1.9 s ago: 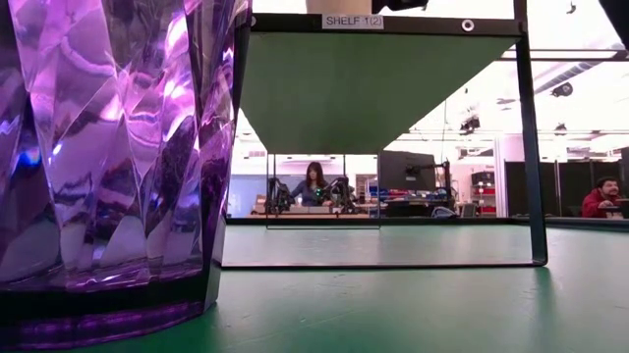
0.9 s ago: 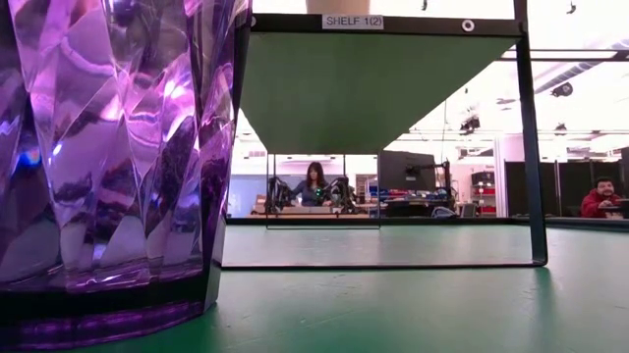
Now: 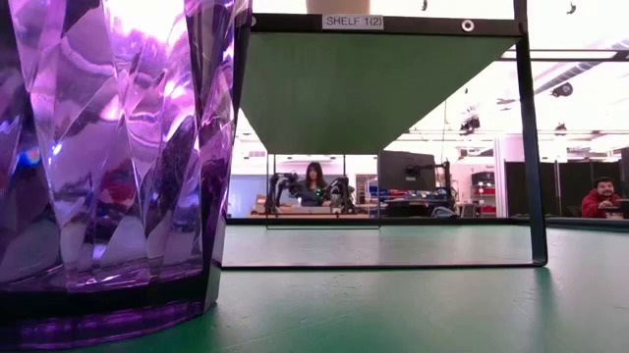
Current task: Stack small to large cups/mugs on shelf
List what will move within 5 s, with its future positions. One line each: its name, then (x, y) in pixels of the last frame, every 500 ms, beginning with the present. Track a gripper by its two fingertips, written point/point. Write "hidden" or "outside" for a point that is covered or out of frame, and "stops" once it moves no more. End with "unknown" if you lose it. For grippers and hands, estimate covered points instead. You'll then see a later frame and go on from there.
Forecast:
purple faceted translucent cup: (110, 157) (110, 157) (110, 157) (124, 110) (187, 73) (262, 42) (336, 10) (355, 5) (355, 6) (350, 6) (349, 6)

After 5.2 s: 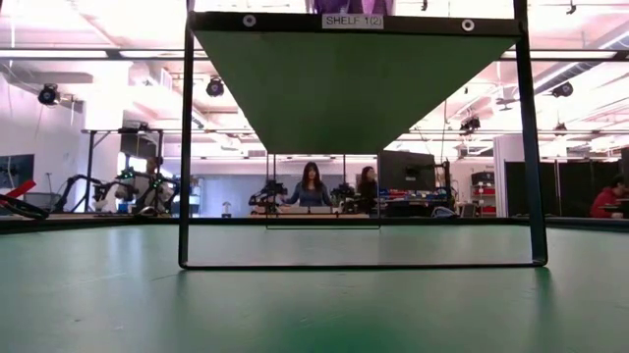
left gripper: outside outside outside outside outside outside outside (171, 3)/(188, 23) (147, 21)/(163, 47) (138, 49)/(152, 74) (140, 71)/(153, 94)

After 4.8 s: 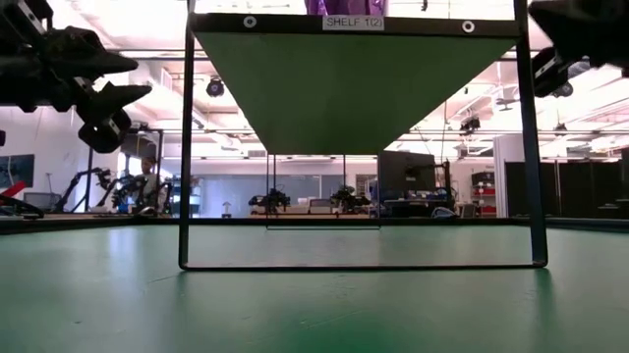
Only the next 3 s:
left gripper: (139, 65)/(152, 88) (142, 79)/(153, 103) (143, 96)/(155, 117) stops
right gripper: (527, 8)/(532, 3) (518, 39)/(524, 33) (514, 68)/(519, 62) stops

